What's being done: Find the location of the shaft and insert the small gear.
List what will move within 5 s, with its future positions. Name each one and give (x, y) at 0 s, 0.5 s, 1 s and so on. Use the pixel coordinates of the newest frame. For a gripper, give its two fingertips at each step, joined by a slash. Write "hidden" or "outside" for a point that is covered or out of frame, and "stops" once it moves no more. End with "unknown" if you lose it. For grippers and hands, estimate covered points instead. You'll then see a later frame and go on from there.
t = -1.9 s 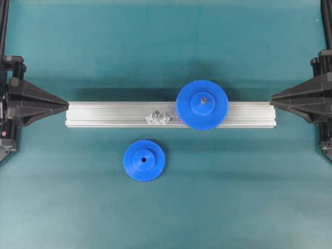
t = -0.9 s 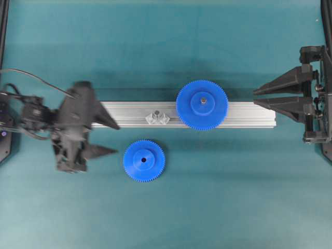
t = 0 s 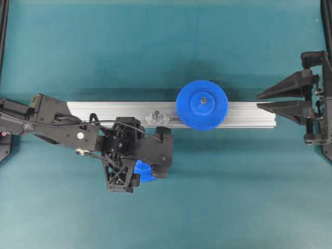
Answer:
small blue gear: (144, 161) (144, 161) (144, 161) (144, 161) (147, 156) (152, 147) (156, 132) (158, 117) (156, 112) (155, 111) (157, 114)
left gripper: (141, 148)/(140, 174) (143, 149)/(141, 172) (144, 151)/(142, 171) (145, 151)/(142, 170) (147, 145)/(145, 165) (151, 136)/(148, 156) (154, 121)/(151, 141) (156, 107)/(154, 126) (155, 101)/(153, 120) (155, 100)/(152, 120) (157, 102)/(155, 122)
right gripper: (256, 96)/(256, 105) (265, 97)/(265, 106) (269, 97)/(269, 106) (269, 96)/(269, 105) (269, 96)/(269, 105) (269, 96)/(269, 105) (270, 95)/(270, 104) (271, 93)/(272, 102) stops

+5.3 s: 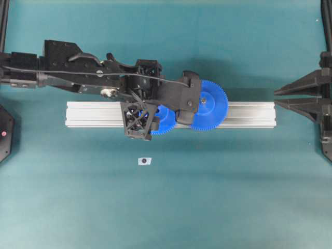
left gripper: (158, 102)/(156, 122) (159, 102)/(157, 122) (162, 103)/(160, 123) (165, 105)/(163, 125) (162, 105)/(160, 124) (160, 103)/(158, 123) (160, 102)/(157, 122) (159, 101)/(156, 121) (156, 95)/(153, 115) (155, 91)/(153, 104) (162, 95)/(160, 104)

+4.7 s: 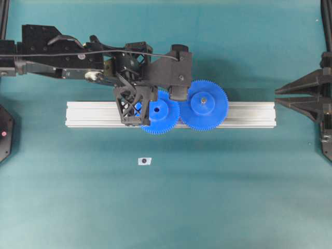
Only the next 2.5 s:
left gripper: (156, 90)/(154, 99) (165, 99)/(164, 106) (156, 93)/(154, 101) (140, 97)/(139, 104) (136, 108)/(135, 111) (127, 113)/(127, 116)

